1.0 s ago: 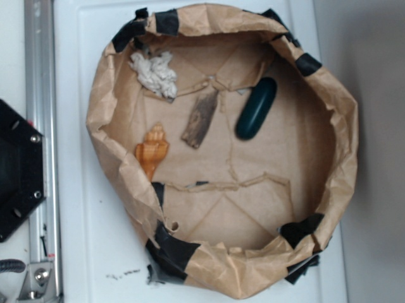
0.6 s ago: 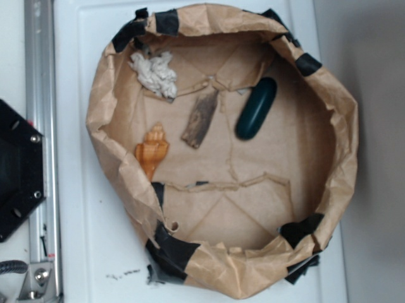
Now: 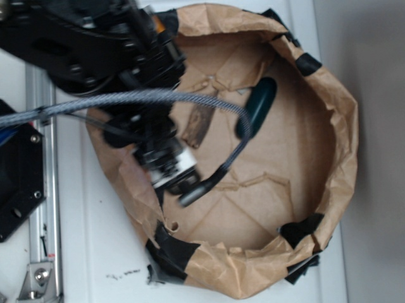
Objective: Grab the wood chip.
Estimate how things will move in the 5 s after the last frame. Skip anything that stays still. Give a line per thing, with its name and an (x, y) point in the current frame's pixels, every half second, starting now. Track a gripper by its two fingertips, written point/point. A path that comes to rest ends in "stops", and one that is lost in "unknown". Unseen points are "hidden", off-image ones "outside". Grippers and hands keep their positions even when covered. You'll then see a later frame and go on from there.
brown wood chip: (200, 119) (200, 119) (200, 119) (204, 109) hidden hidden (222, 134) (226, 129) (225, 131) (220, 133) (227, 140)
black robot gripper: (163, 167)/(130, 121) (215, 153)/(181, 111) (206, 143)/(175, 101) (218, 145)/(192, 98) (227, 150)/(211, 114) (229, 147)/(213, 106) (232, 144)/(216, 98) (229, 167)/(219, 113) (222, 162)/(215, 114) (217, 155)/(211, 120) (221, 153)/(218, 131)

